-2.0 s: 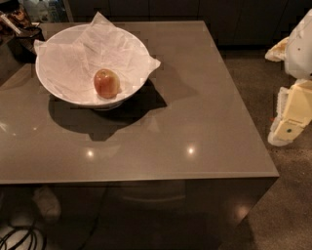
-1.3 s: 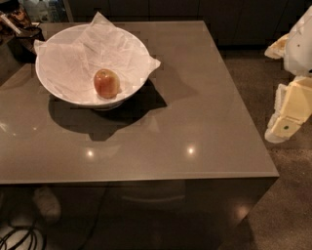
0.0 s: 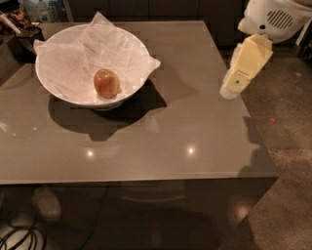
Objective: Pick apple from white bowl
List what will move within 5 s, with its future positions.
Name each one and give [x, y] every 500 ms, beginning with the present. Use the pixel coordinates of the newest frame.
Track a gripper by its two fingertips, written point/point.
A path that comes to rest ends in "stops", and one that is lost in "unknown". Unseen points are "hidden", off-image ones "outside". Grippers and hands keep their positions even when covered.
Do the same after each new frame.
robot gripper: [228, 96]/[241, 29] [205, 78]/[220, 23] [188, 72]/[202, 21] [174, 73]/[187, 21] [158, 75]/[167, 24] [150, 71]/[160, 23] [135, 64]/[146, 20] [124, 62]/[134, 20] [113, 59]/[121, 19] [106, 61]/[114, 22] [102, 63]/[110, 25]

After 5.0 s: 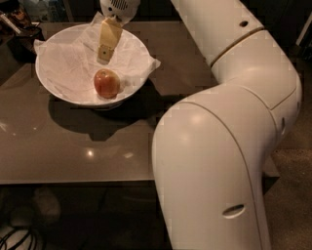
robot gripper: [102, 63]/[110, 25] [102, 70]/[109, 34] [103, 75]/[109, 40] [104, 80]/[111, 45] [106, 84]/[113, 50] [103, 88]/[110, 55] [99, 91]/[106, 58] [97, 92]/[104, 60] [98, 94]/[104, 62] [98, 96]/[104, 65] [99, 97]/[105, 66]

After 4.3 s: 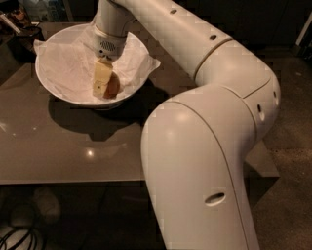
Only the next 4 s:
red-yellow apple: [107, 83] [107, 83] [107, 83] [107, 83] [107, 83] [106, 83] [107, 83] [111, 69] [108, 52]
robot gripper: [97, 96]/[103, 64] [99, 97]/[104, 65] [100, 98]/[105, 66] [101, 99]/[107, 68] [106, 100]/[111, 73] [105, 99]/[110, 76] [106, 99]/[111, 77] [110, 85]/[115, 64] [108, 71]/[114, 49]

